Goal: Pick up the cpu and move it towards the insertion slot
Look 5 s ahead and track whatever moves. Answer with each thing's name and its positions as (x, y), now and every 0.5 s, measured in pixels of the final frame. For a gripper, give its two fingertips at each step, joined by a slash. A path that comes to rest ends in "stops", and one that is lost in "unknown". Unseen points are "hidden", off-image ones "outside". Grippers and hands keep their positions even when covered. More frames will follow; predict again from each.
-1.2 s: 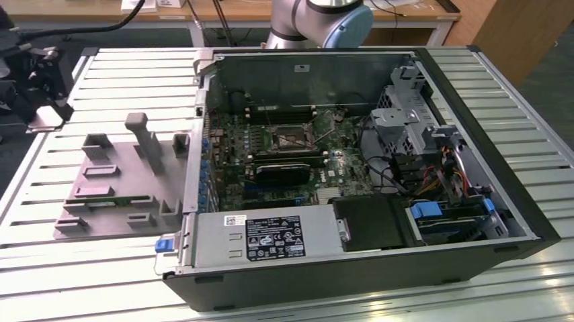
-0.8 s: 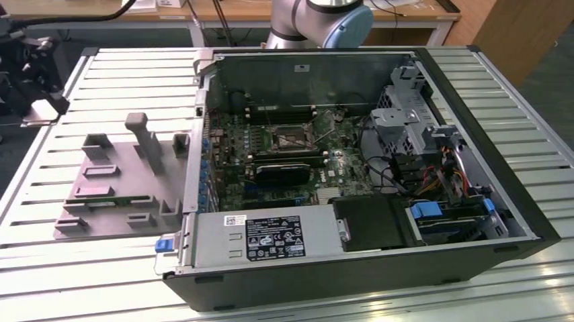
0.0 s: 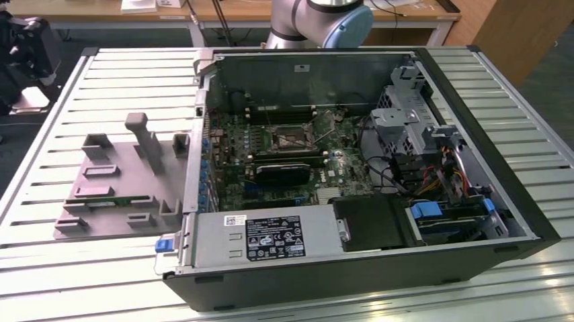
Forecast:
silver square CPU: (30, 99) (28, 98) (28, 98) (34, 97) (43, 96) (60, 96) (77, 95) (95, 94) (112, 94) (129, 93) (145, 92)
black robot gripper: (12, 101)/(53, 97) (8, 99)/(50, 95) (8, 99)/(50, 95) (15, 99)/(57, 95) (26, 98)/(67, 95) (42, 98)/(83, 94) (59, 97)/(99, 93) (76, 96)/(115, 93) (93, 96)/(132, 93) (110, 96)/(149, 92) (127, 96)/(166, 92)

